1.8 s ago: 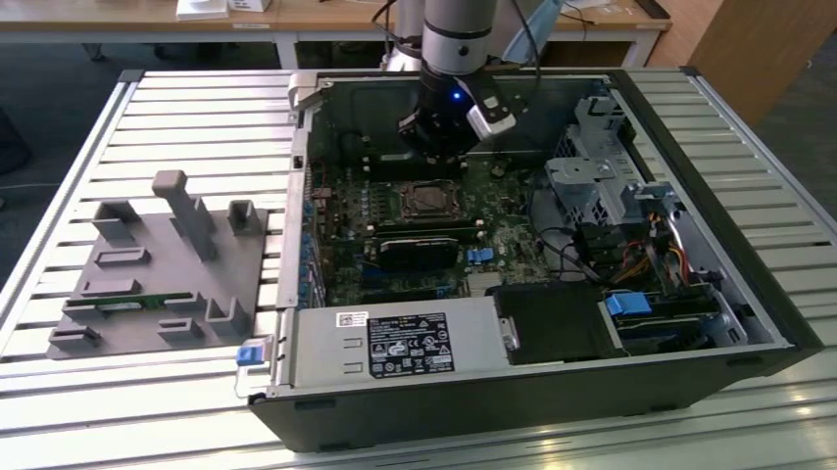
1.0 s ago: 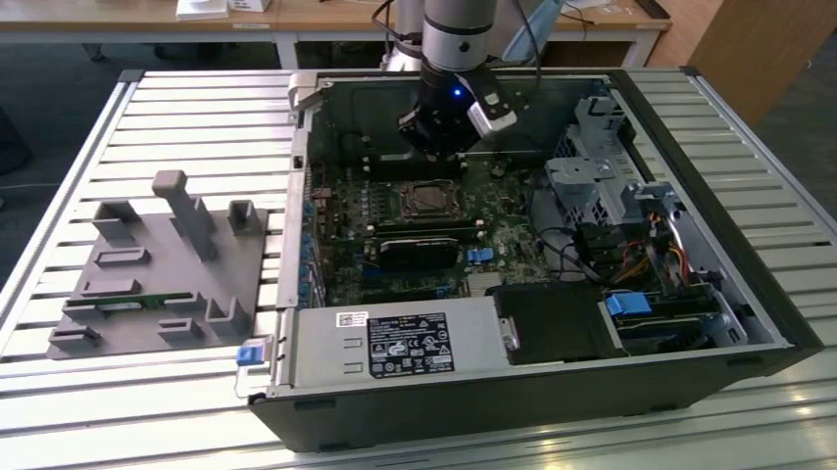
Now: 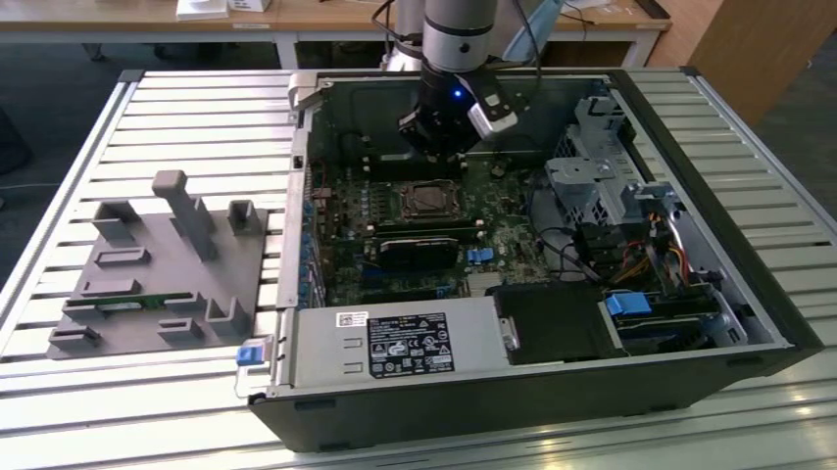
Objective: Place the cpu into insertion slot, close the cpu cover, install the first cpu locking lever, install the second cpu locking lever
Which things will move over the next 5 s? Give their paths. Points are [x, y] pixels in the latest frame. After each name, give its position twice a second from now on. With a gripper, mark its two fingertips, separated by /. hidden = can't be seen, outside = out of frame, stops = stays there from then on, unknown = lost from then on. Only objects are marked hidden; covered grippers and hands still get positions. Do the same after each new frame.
gripper: [438, 179]/[438, 179] [438, 179]/[438, 180] [439, 182]/[438, 182] [439, 186]/[439, 186] [440, 191]/[440, 191] [441, 194]/[441, 194] [442, 193]/[442, 193] [442, 189]/[442, 189] [443, 187]/[442, 187] [444, 191]/[443, 192] [445, 198]/[445, 198]

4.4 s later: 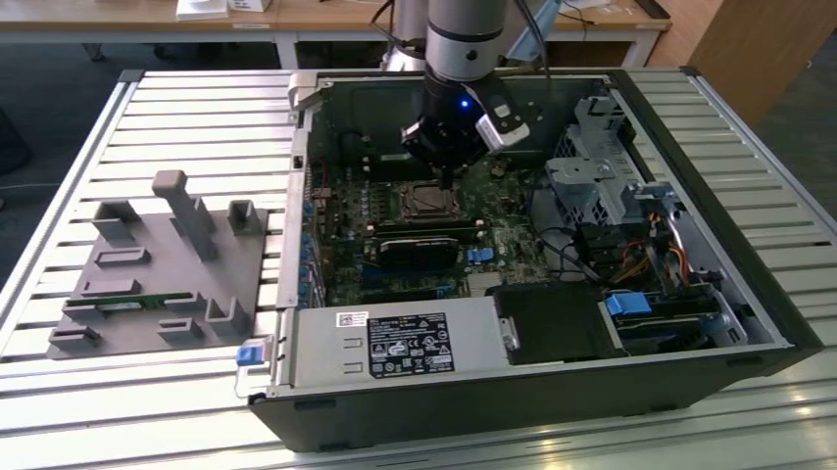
gripper: [444, 190]/[443, 190] [445, 197]/[444, 197] [446, 204]/[446, 204] [447, 207]/[447, 207] [447, 209]/[447, 209] [447, 212]/[447, 212] [437, 213]/[437, 213] [426, 215]/[426, 215] [424, 218]/[424, 218] stops

